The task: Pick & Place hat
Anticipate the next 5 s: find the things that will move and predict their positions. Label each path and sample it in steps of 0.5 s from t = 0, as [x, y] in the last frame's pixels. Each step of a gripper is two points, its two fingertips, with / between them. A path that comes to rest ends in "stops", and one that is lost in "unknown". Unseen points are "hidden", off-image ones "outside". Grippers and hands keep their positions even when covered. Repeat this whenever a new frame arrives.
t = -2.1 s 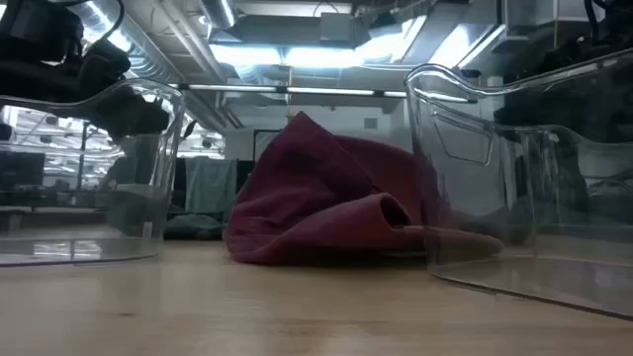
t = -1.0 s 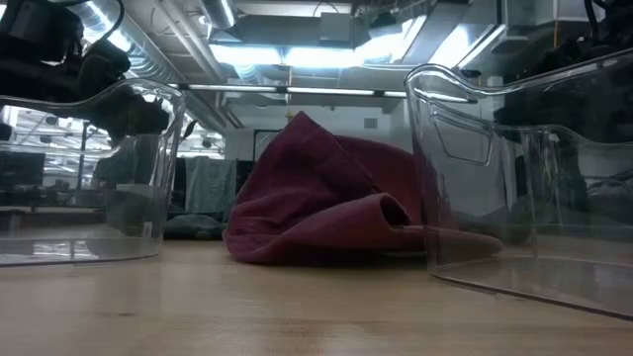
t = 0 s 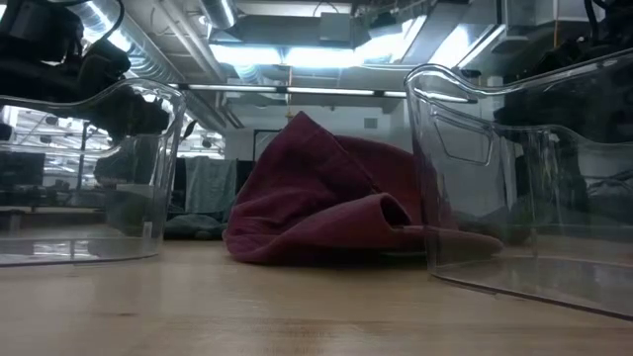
right gripper: [494, 116]/[502, 111] [494, 121]/[491, 75] [485, 69]/[494, 39] [449, 44]/[450, 13] [407, 45]/[410, 17] [391, 87]/[399, 80] [390, 140]/[398, 144] [390, 170]/[408, 174] [383, 186]/[406, 190] [385, 193]/[397, 195] [374, 140]/[383, 140]

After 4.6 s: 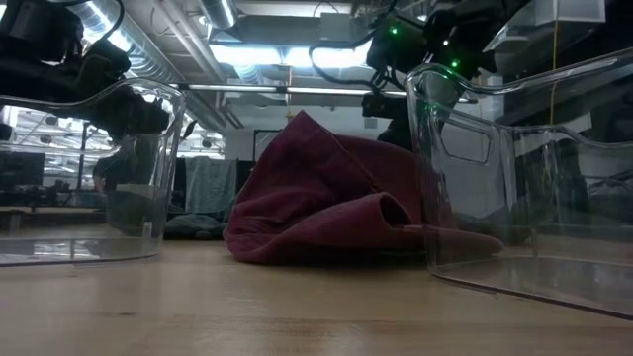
maroon baseball cap: hidden hidden hidden [357, 97] [351, 116] [332, 97] [323, 66] [314, 36] [305, 25] [296, 20] [289, 15]
crumpled maroon cap: [341, 200] [341, 200] [341, 200] [339, 204] [334, 211] stops
left gripper: [166, 121]/[158, 111] [166, 121]/[158, 111] [166, 121]/[158, 111] [166, 121]/[158, 111] [166, 121]/[158, 111] [166, 121]/[158, 111] [166, 121]/[158, 111] [166, 121]/[158, 111] [166, 117]/[158, 106] [169, 83]/[168, 59] [172, 42]/[180, 2]
right gripper: [386, 194]/[396, 196] [371, 127]/[380, 127] [357, 60]/[364, 57] [349, 34]/[355, 30] [346, 53]/[352, 49] [332, 22]/[338, 17] outside outside outside outside outside

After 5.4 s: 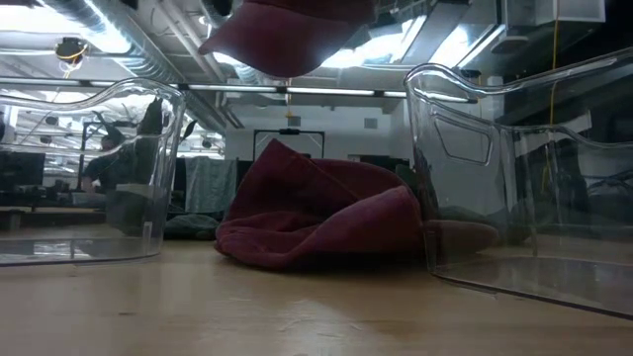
maroon baseball cap: [293, 12] [294, 6] [299, 0] [300, 6] [264, 19] [226, 2] [159, 13] [109, 30] [93, 65] [77, 96] [64, 111]
left gripper: [226, 15]/[218, 0] [238, 10]/[223, 0] [249, 16]/[237, 0] [255, 16]/[247, 4] [235, 8]/[229, 0] outside outside outside outside outside outside
right gripper: outside outside outside outside [315, 8]/[317, 0] [318, 9]/[326, 0] [328, 24]/[334, 1] [333, 35]/[336, 3] [324, 37]/[330, 4] [314, 34]/[327, 3] [309, 36]/[327, 4]

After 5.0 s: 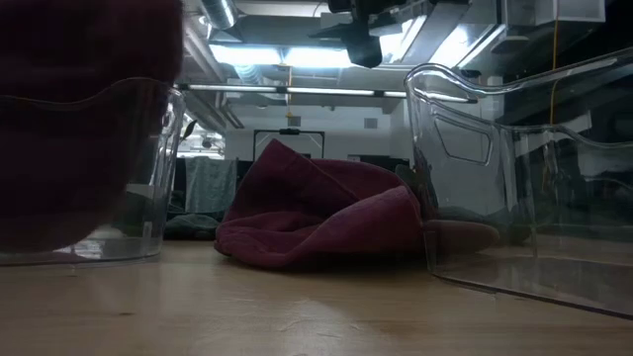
maroon baseball cap: [64, 111] [71, 114] [42, 117] [48, 127] [55, 137] [58, 150] [59, 162] stops
left gripper: outside outside outside outside [64, 28]/[15, 28] [87, 37]/[66, 17] [125, 44]/[140, 2] [172, 27]/[183, 1] [229, 35]/[263, 4] [234, 38]/[270, 9] [240, 41]/[276, 14]
right gripper: [309, 36]/[327, 4] [308, 37]/[327, 3] [307, 37]/[326, 2] [306, 37]/[326, 2] [306, 37]/[326, 2] [306, 37]/[325, 2] [309, 36]/[330, 2] [330, 40]/[352, 9] [369, 76]/[369, 45] [374, 125]/[384, 110] [379, 175]/[399, 175]

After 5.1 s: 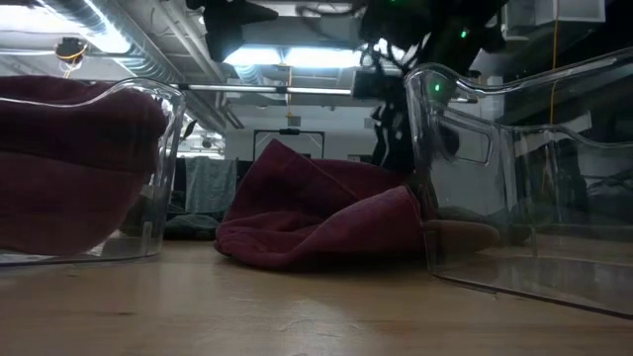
maroon baseball cap: hidden hidden hidden hidden [323, 173] [300, 122] [302, 113] [302, 107] [301, 99] [299, 94] [290, 88]
crumpled maroon cap: [334, 211] [334, 211] [333, 211] [325, 212] [319, 213] stops
left gripper: [241, 42]/[278, 15] [241, 44]/[280, 22] [239, 45]/[278, 24] [240, 43]/[277, 27] [253, 37]/[277, 22] [277, 29]/[276, 10] [280, 35]/[282, 14] [281, 50]/[284, 44] [277, 56]/[276, 67] [275, 49]/[274, 57] [254, 39]/[253, 46]
right gripper: [381, 188]/[404, 193] [385, 216]/[403, 221] [384, 216]/[393, 218] [356, 187]/[363, 189] [326, 134]/[333, 136] [300, 62]/[306, 62] [291, 47]/[297, 47] [286, 36]/[291, 35] [283, 25]/[289, 22] [287, 21]/[291, 15] [327, 45]/[317, 4]

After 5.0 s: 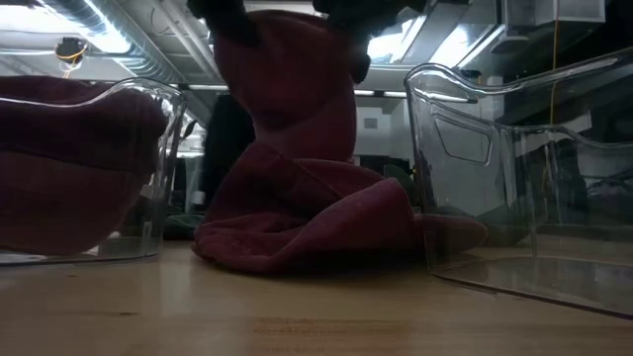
maroon baseball cap: [293, 89] [251, 79] [239, 43] [235, 0] hidden [114, 0] [96, 36] [78, 72] [73, 96] [72, 116] [71, 123]
left gripper: [257, 40]/[256, 46] [216, 10]/[214, 16] outside outside outside outside outside outside outside [79, 49]/[63, 53] [89, 51]/[57, 55]
right gripper: [324, 44]/[314, 5] [361, 32]/[360, 5] [369, 27]/[378, 9] [370, 26]/[388, 12] stops

